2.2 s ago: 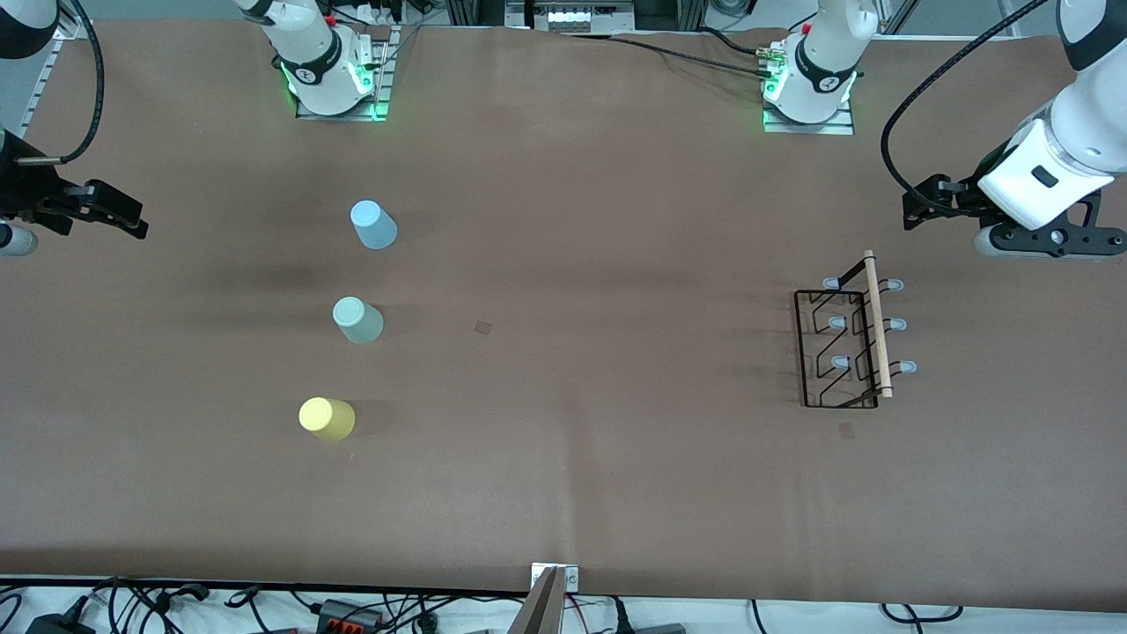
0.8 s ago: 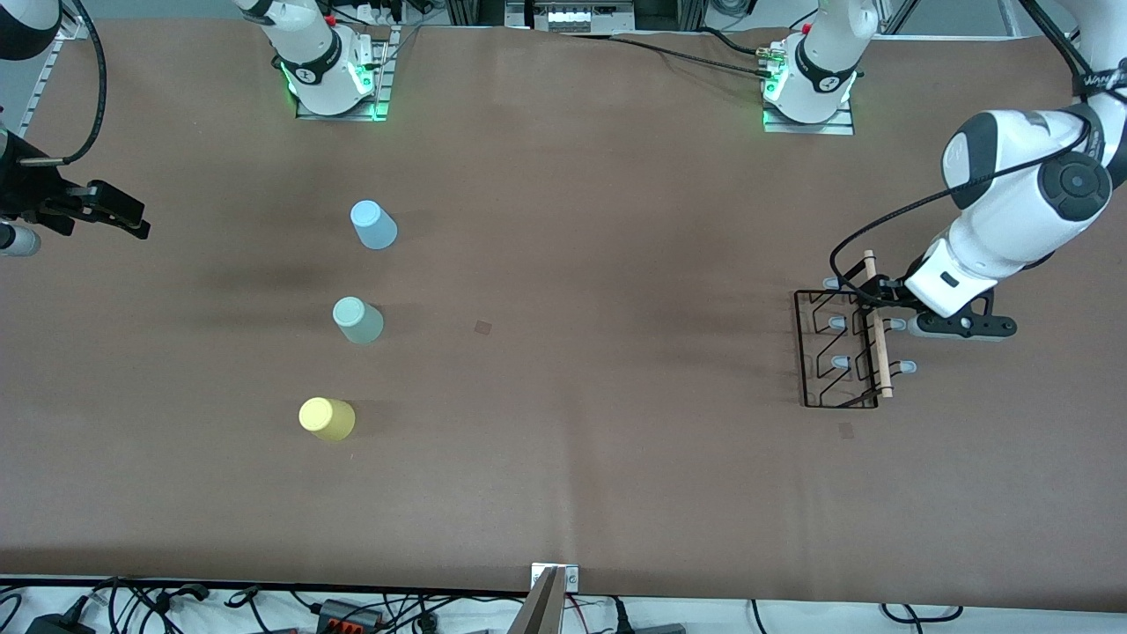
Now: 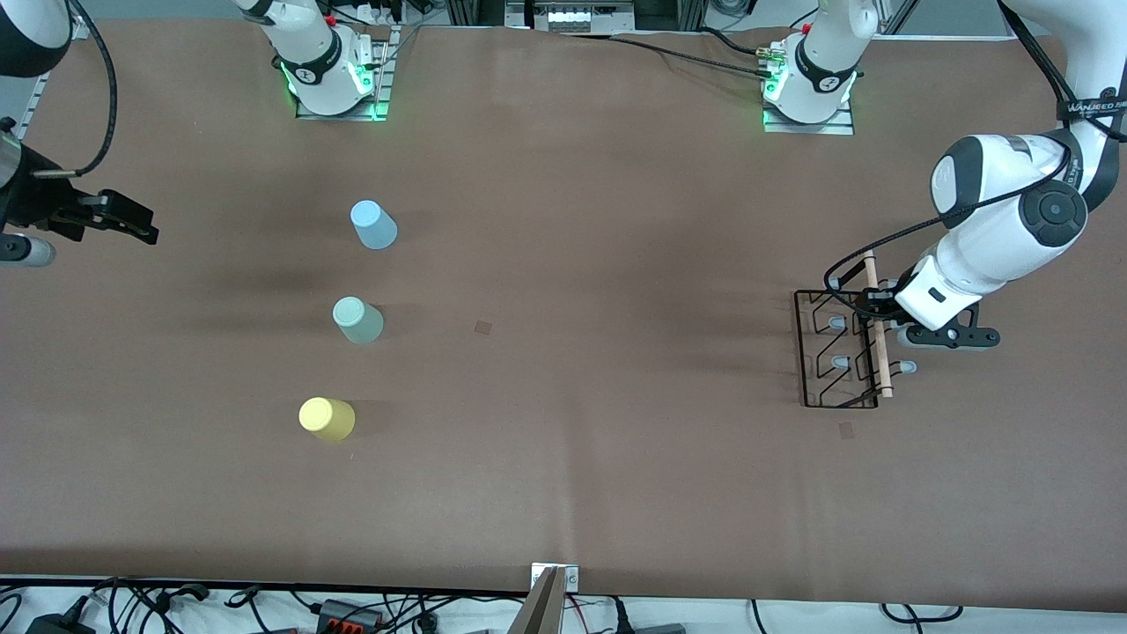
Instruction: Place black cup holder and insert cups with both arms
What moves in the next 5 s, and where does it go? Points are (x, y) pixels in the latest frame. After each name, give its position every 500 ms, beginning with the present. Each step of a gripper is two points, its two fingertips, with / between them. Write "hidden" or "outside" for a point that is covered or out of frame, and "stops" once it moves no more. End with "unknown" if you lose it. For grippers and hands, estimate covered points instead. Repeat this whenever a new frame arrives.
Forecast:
black wire cup holder with wooden handle: (849, 336) (845, 336) (812, 334) (683, 328) (580, 313) (549, 309) stops
pale green cup: (357, 319) (357, 319) (357, 319) (357, 319) (357, 319) (357, 319) (357, 319) (356, 325) (405, 304) (465, 277) (498, 260)
robot's left gripper: (861, 319)/(896, 320) (868, 318)/(877, 318) (835, 313)/(845, 314) (689, 293)/(699, 295) (569, 293)/(578, 294) (535, 286)/(543, 287) (537, 292)/(557, 294) (679, 316)/(742, 317) (797, 321)/(860, 321) (885, 295)/(949, 297) (885, 276)/(951, 280)
robot's right gripper: (85, 236)/(153, 239) (162, 273)/(220, 273) (271, 313)/(323, 311) (302, 317)/(351, 320) (316, 315)/(364, 322) (325, 313)/(371, 319) (327, 311)/(373, 318) (335, 316)/(366, 321) (356, 301)/(391, 304) (453, 255)/(489, 258) (477, 240)/(513, 243)

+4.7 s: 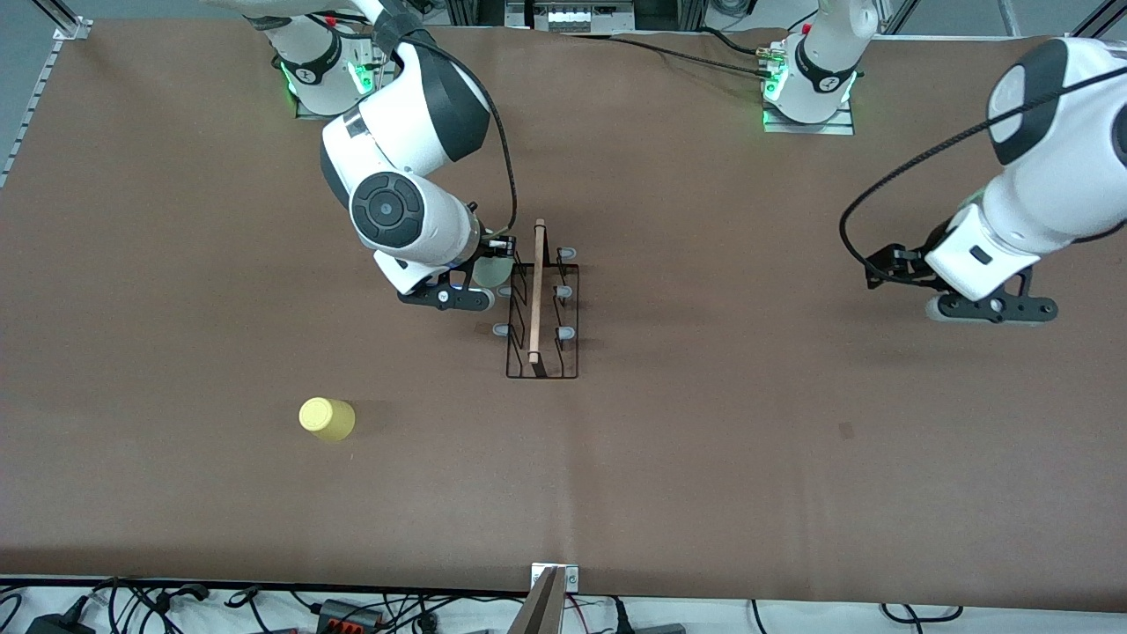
yellow cup: (328, 419) (328, 419) (328, 419) (328, 419) (328, 419) (328, 419) (328, 419) (328, 419) (343, 408) (395, 378) (450, 352)
robot's left gripper: (871, 283)/(934, 285) (897, 266)/(964, 270) (905, 233)/(974, 237) (904, 221)/(972, 225) stops
robot's right gripper: (464, 248)/(500, 251) (482, 238)/(517, 241) (482, 243)/(516, 246) (472, 245)/(522, 256) (361, 328)/(412, 348) (291, 405)/(340, 419) (294, 413)/(343, 421) (292, 416)/(338, 420) (308, 415)/(343, 417) (370, 370)/(409, 366) (447, 338)/(485, 338)

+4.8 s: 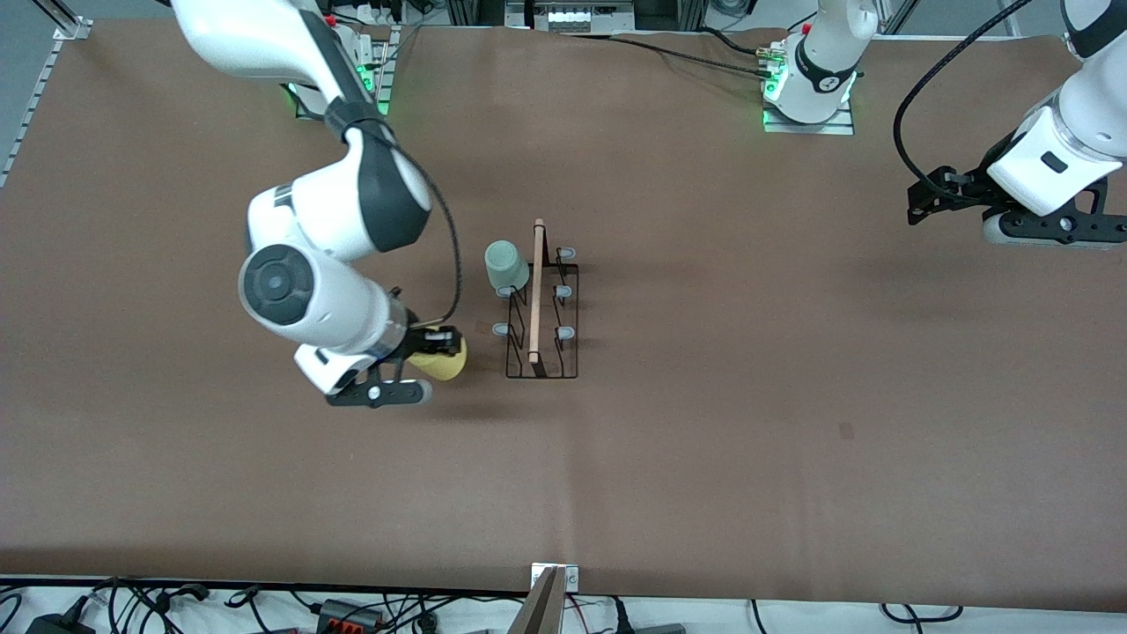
yellow cup: (439, 354) (464, 349) (490, 344) (501, 340) stops
robot's right gripper: (411, 352)/(450, 351) (465, 338)/(503, 339) (473, 340)/(511, 341) (474, 340)/(511, 340) (478, 339)/(514, 340) (465, 339)/(518, 341) (355, 351)/(414, 355) (265, 351)/(329, 357) (228, 359)/(290, 367) (82, 321)/(148, 330) (60, 297)/(128, 302)

